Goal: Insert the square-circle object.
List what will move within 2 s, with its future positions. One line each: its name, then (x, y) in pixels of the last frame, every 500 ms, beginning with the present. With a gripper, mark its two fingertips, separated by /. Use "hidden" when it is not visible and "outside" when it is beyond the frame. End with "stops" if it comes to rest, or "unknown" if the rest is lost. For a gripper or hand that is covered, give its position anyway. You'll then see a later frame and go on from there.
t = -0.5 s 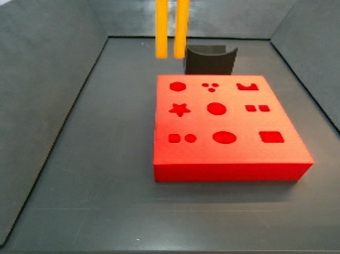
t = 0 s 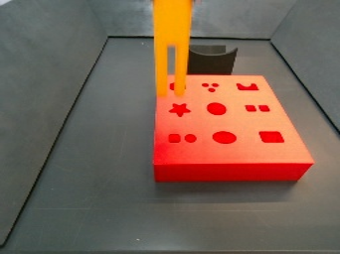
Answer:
orange two-pronged peg: (172, 35) (182, 60) (188, 80) (186, 95) (184, 110)
robot gripper: outside outside (168, 68)/(210, 66) (167, 86)/(208, 85) (166, 105)/(205, 104)

